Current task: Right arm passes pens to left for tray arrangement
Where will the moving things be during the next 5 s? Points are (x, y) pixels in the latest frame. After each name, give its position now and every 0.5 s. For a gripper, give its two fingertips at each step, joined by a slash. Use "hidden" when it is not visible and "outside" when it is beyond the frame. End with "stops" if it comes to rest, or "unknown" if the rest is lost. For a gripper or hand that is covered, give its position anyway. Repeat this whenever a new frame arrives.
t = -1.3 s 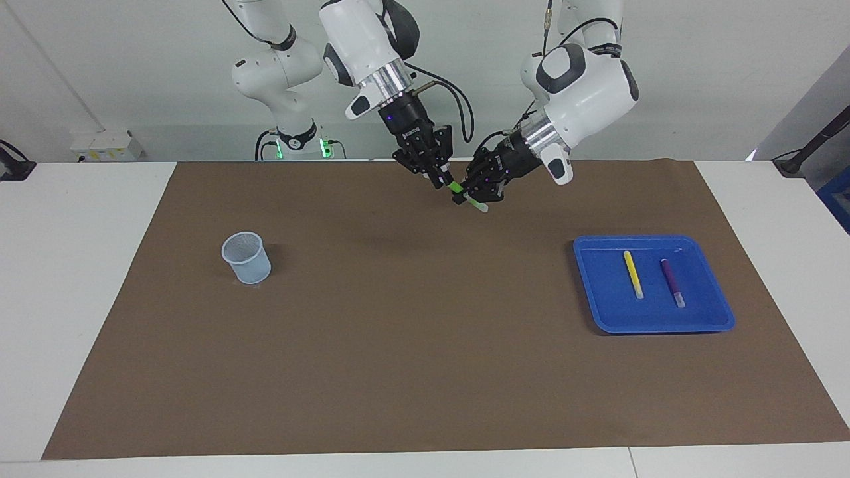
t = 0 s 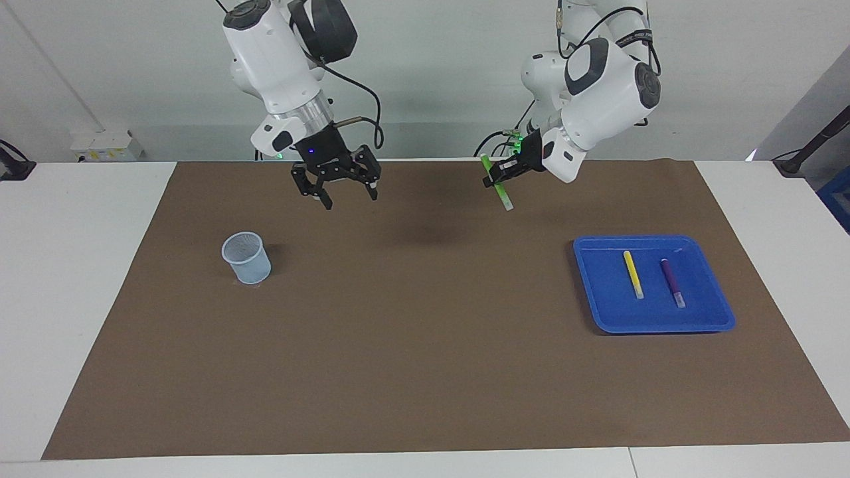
green pen: (497, 183) (551, 195) (595, 214) (616, 242) (619, 265) (616, 279) (612, 285) stops
robot's left gripper: (488, 184)/(494, 183) (544, 194)/(551, 195) (596, 210)/(604, 212) (611, 242)/(618, 243) (611, 267)/(618, 268) (609, 280)/(616, 281) (606, 283)/(619, 284) (598, 280)/(634, 283) (609, 274)/(647, 276) (635, 247)/(678, 247) (647, 220)/(693, 218)
robot's right gripper: (328, 207)/(370, 198) (264, 204)/(310, 194) (265, 207)/(310, 198) (227, 193)/(275, 187) (217, 193)/(264, 189) (201, 191)/(247, 189) (193, 191)/(240, 190) (195, 195)/(241, 194) (190, 188)/(237, 187) stops

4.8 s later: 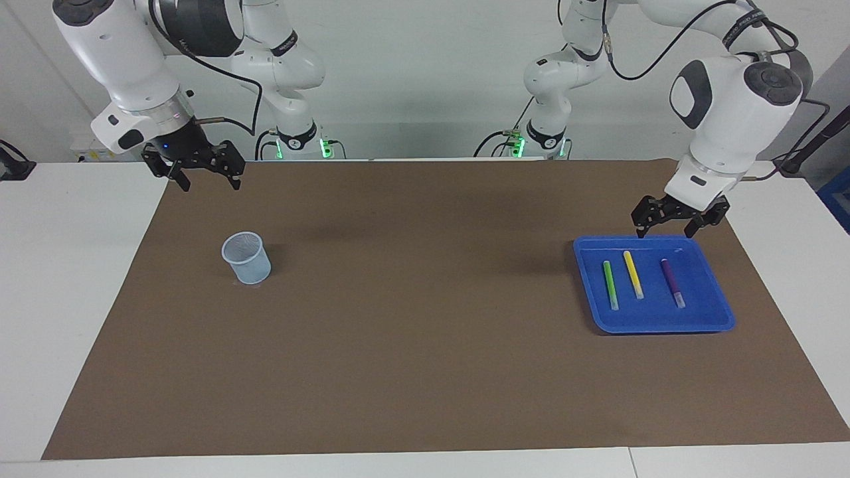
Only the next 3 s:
robot's left gripper: (642, 235)/(687, 233) (647, 202)/(692, 200) (668, 164)/(712, 161) (654, 163)/(699, 161) (639, 154)/(682, 154) (644, 154)/(688, 152) (646, 154)/(689, 152)

